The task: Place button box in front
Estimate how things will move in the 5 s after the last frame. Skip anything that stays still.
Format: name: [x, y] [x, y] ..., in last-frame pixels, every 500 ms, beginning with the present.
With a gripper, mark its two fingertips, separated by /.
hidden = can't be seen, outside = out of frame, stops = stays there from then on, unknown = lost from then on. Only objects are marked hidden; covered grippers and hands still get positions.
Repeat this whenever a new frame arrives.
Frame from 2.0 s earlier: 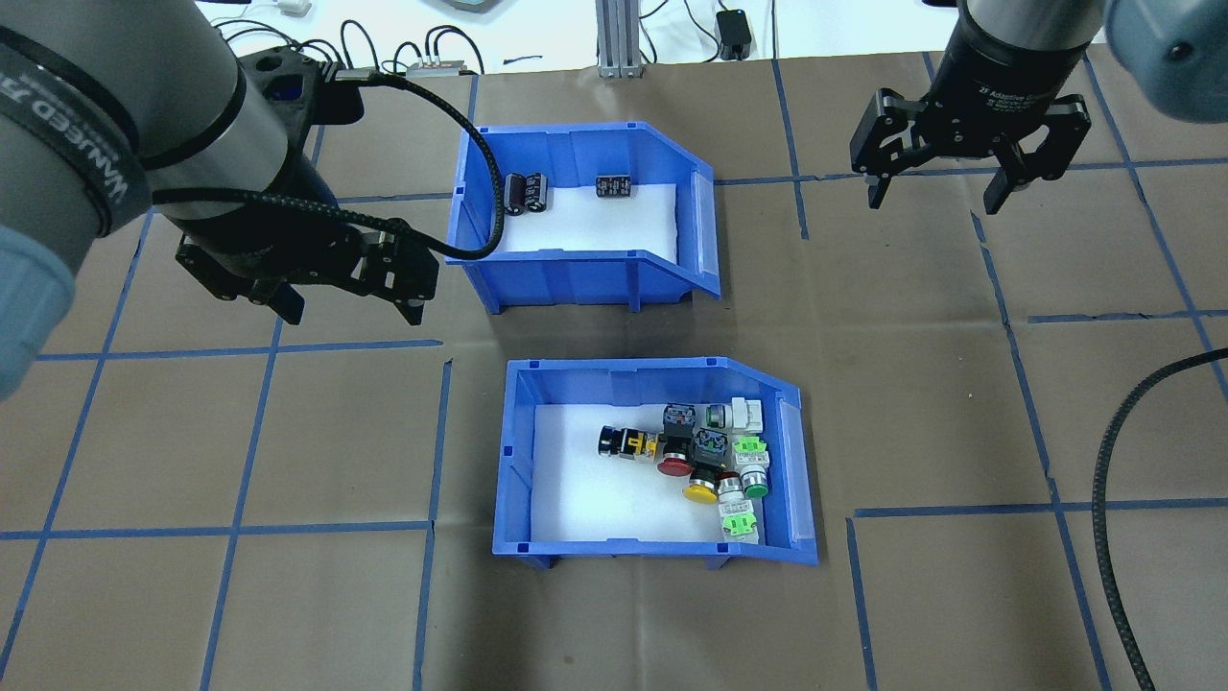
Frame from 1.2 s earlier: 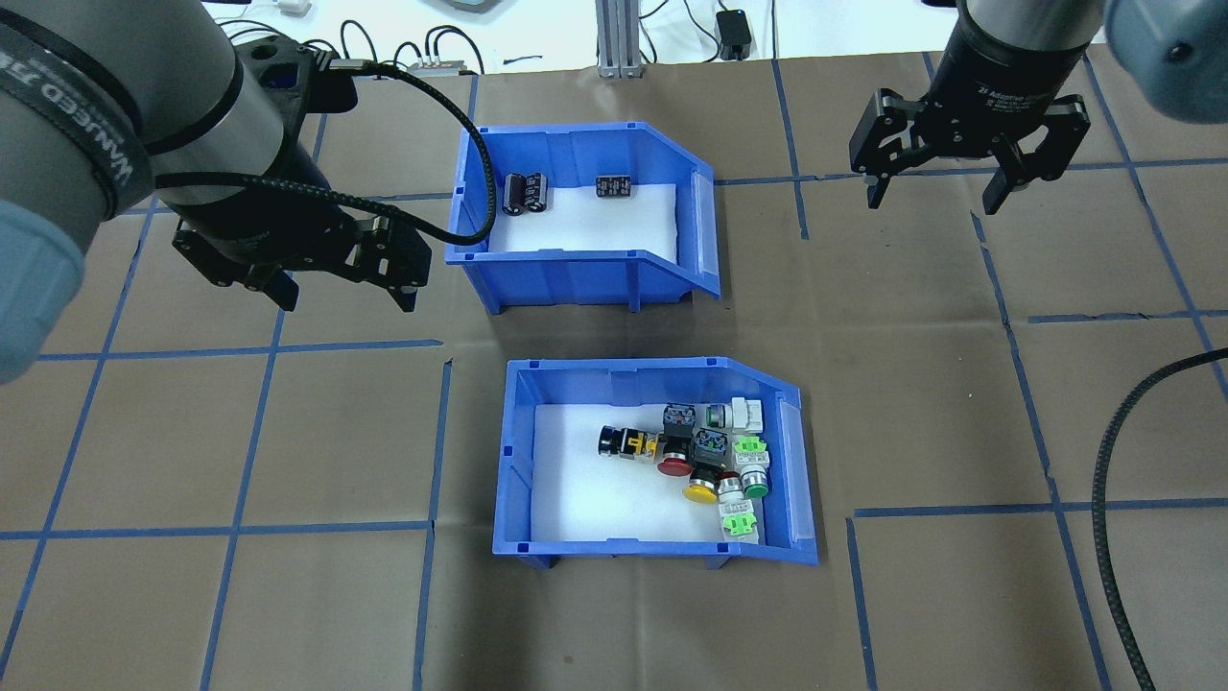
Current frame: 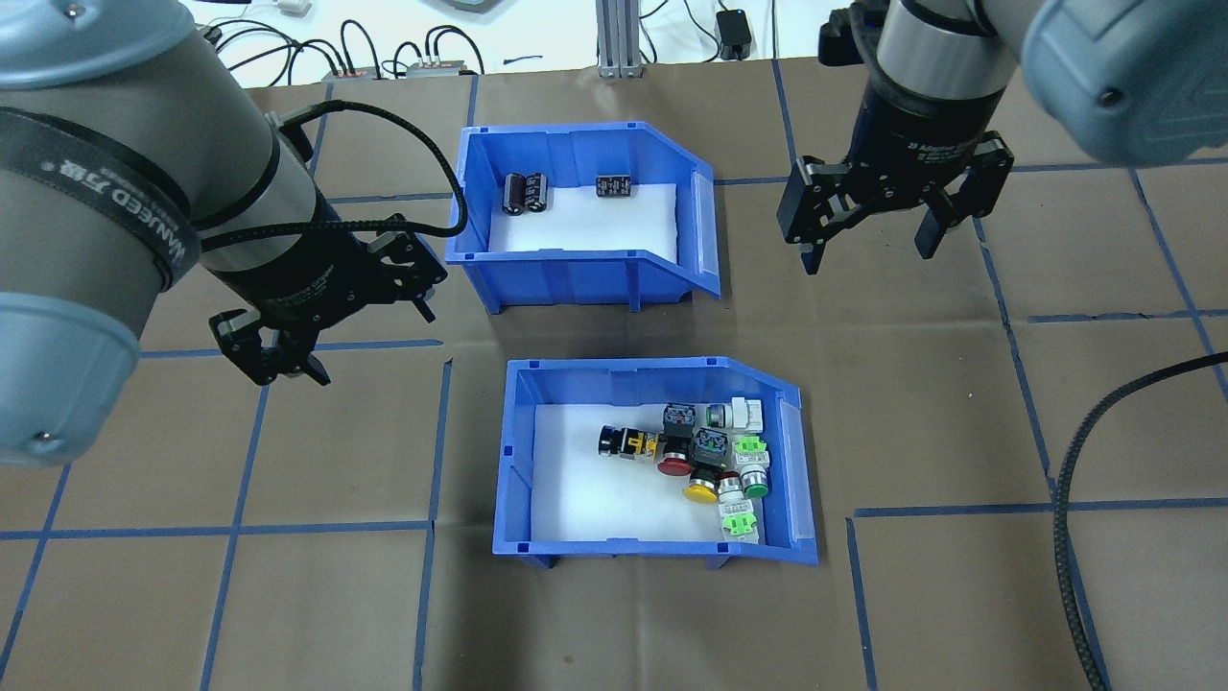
blue bin with coloured buttons: [654, 461] [654, 461] [654, 461] [654, 461] [654, 461] [654, 461] [654, 461] [655, 455] [657, 445] [652, 431] [620, 422]
blue bin with black components: [583, 215] [583, 215] [583, 215] [583, 215] [583, 215] [583, 215] [583, 215] [583, 215] [583, 215] [587, 209] [614, 179]
robot's left gripper: [328, 373]/[424, 316] [435, 519]/[482, 421] [517, 577]/[531, 476] [567, 574]/[569, 477] [598, 570]/[594, 478] [607, 575]/[602, 489] [615, 592]/[613, 524] [628, 560]/[628, 549] [635, 540]/[635, 540] [630, 524]/[630, 524] [593, 519]/[593, 519]
robot's right gripper: [812, 264]/[919, 250] [764, 314]/[858, 276] [777, 318]/[863, 273] [768, 282]/[833, 223] [679, 218]/[716, 151] [576, 207]/[597, 141] [524, 258]/[534, 195] [544, 293]/[547, 232] [554, 280]/[554, 268] [568, 260]/[568, 260] [609, 216]/[609, 216]

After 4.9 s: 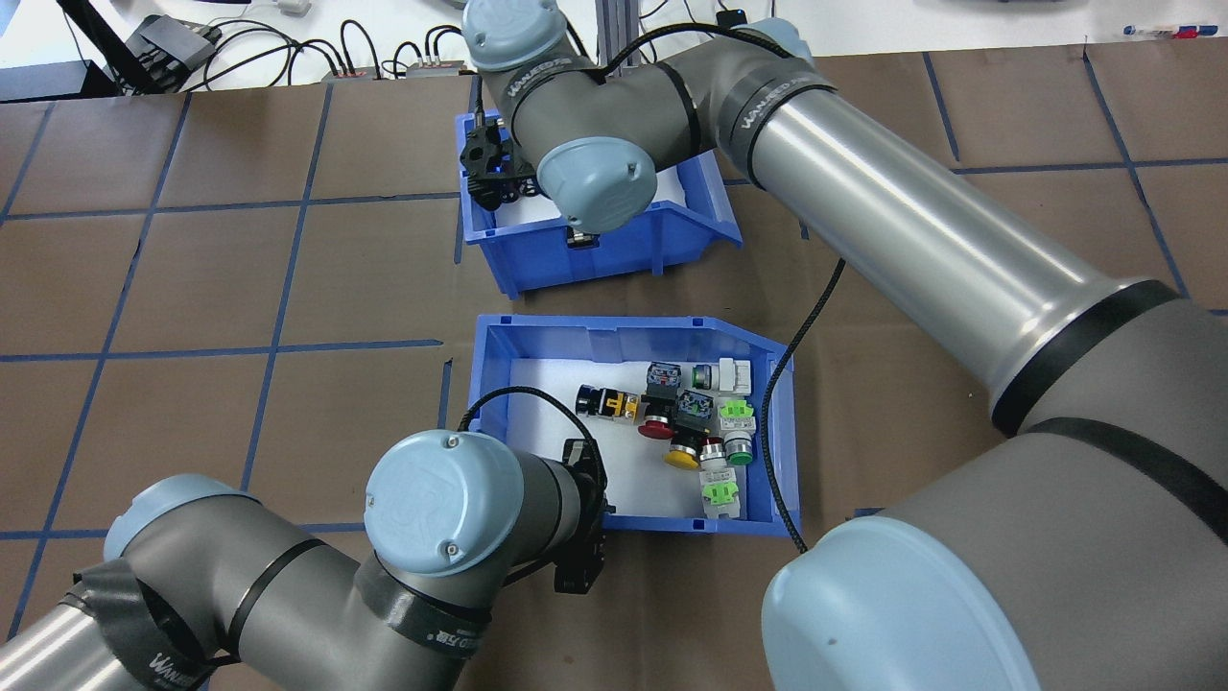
blue bin with coloured buttons: [633, 424] [565, 405] [513, 323] [530, 203] [612, 151] [659, 146] [659, 160] stops
blue bin with black components: [595, 194] [700, 125] [838, 109] [941, 159] [998, 208] [1016, 234] [1012, 262] [987, 316] [914, 364] [834, 404] [756, 424]
robot's left gripper: [603, 519]/[603, 519] [528, 501]/[528, 501] [472, 415]/[472, 415] [497, 268]/[497, 268] [599, 196]/[599, 196] [639, 210]/[639, 195] [643, 227]/[641, 165] [599, 213]/[606, 147] [438, 190]/[474, 122] [296, 164]/[371, 116] [235, 173]/[331, 154]
robot's right gripper: [593, 229]/[593, 228] [699, 159]/[699, 159] [865, 131]/[865, 131] [964, 194]/[964, 193] [1031, 258]/[1031, 257] [1039, 295]/[1039, 294] [1036, 319]/[1036, 318] [1013, 389]/[1012, 387] [924, 446]/[924, 444] [848, 485]/[848, 483] [755, 503]/[755, 502]

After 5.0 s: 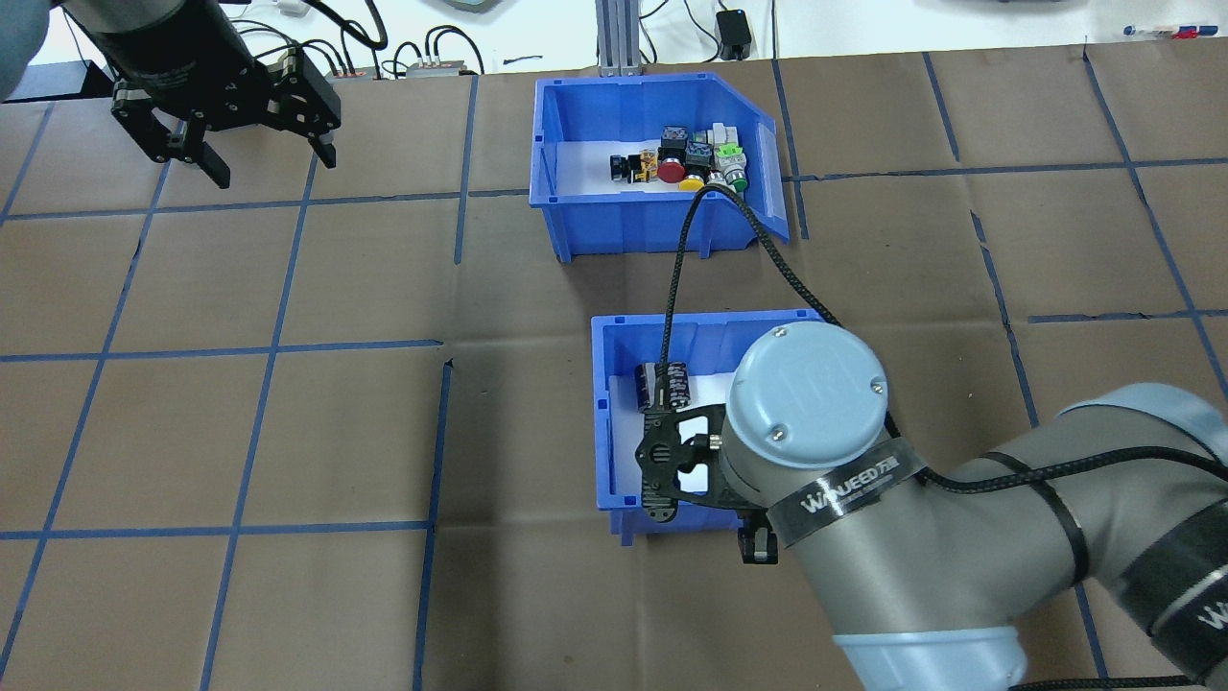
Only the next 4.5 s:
blue bin with black components: [748, 424] [722, 424] [706, 428] [704, 440] stops
robot's left gripper: [232, 179]/[329, 162] [220, 233]/[322, 227] [222, 243]/[323, 243] [245, 243]/[347, 253] [249, 243]/[352, 254] [247, 243]/[350, 254] [248, 244]/[351, 255] [247, 245]/[350, 256] [246, 245]/[349, 256] [256, 236]/[357, 246]
robot's right gripper: [749, 503]/[749, 502] [718, 510]/[718, 507] [699, 554]/[700, 464] [688, 552]/[693, 462] [705, 480]/[718, 390] [784, 315]/[826, 237] [839, 231]/[924, 195] [846, 192]/[942, 190] [853, 199]/[956, 206] [861, 214]/[966, 223]

